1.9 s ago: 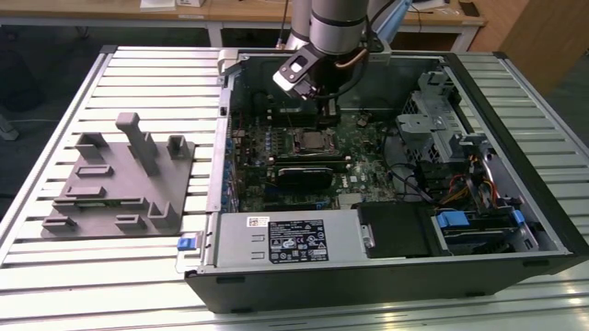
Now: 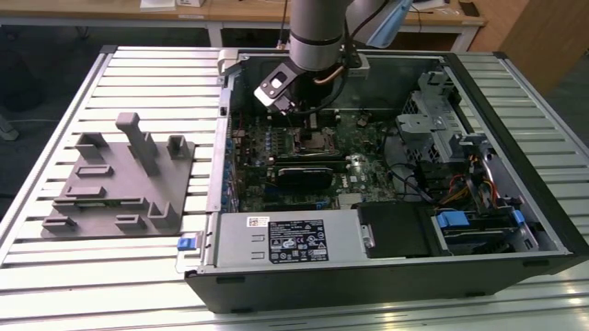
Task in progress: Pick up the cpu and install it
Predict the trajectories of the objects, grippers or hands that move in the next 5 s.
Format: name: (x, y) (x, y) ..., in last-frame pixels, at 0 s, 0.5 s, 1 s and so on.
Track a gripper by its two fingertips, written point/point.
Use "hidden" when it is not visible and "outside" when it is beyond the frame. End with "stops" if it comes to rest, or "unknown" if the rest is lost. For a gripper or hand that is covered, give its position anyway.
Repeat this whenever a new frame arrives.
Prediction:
gripper: (305, 143)/(304, 143) (304, 144)/(304, 144) (304, 145)/(304, 145) (303, 146)/(303, 146) (304, 146)/(304, 146) (306, 146)/(306, 146) (307, 141)/(307, 141) (310, 141)/(310, 141) (315, 141)/(315, 141) stops

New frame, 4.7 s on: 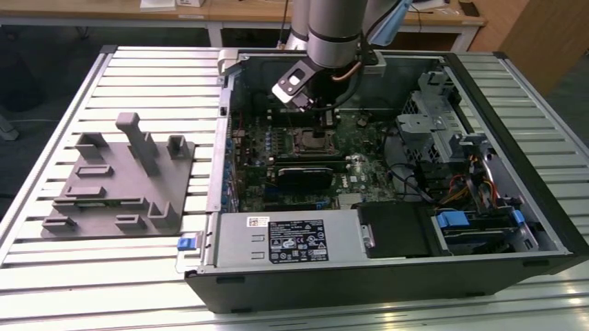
gripper: (318, 141)/(318, 141) (318, 140)/(318, 140) (318, 140)/(318, 139) (318, 139)/(318, 138) (318, 138)/(318, 138) (318, 137)/(318, 137) (318, 137)/(318, 136) (319, 136)/(319, 136) (319, 134)/(319, 134) (319, 130)/(319, 130) (320, 126)/(320, 125)

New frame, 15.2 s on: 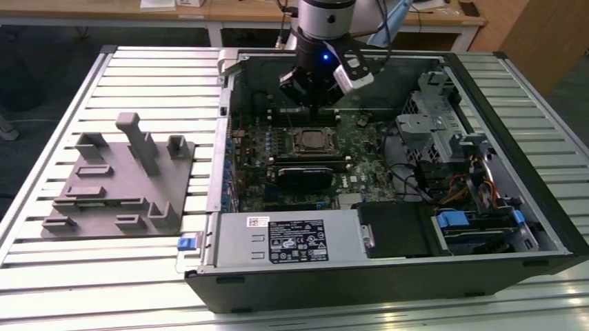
gripper: (311, 125)/(311, 125) (311, 125)/(310, 125) (309, 125)/(309, 125) (306, 125)/(305, 125) (302, 125)/(302, 125) (296, 125)/(296, 125) (291, 125)/(291, 125) (287, 124)/(287, 124) (286, 124)/(285, 124) (282, 123)/(282, 123) (280, 119)/(279, 119)

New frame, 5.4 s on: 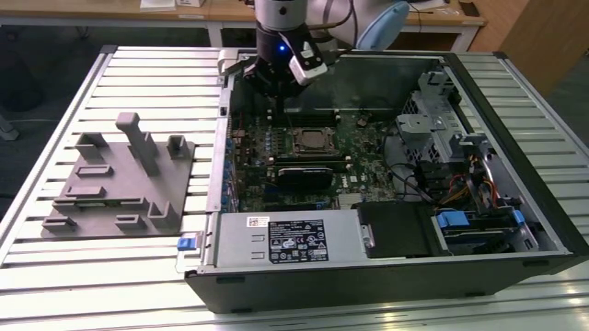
metal CPU socket lever: (290, 120) (291, 120) (294, 120) (299, 120) (304, 121) (309, 121) stops
gripper: (279, 116)/(279, 116) (281, 115)/(281, 115) (290, 115)/(289, 115) (298, 115)/(298, 115) (298, 114)/(298, 114) (299, 115)/(299, 115) (304, 117)/(303, 117) (305, 119)/(305, 119) (307, 120)/(306, 120) (309, 120)/(309, 120) (312, 121)/(312, 121)

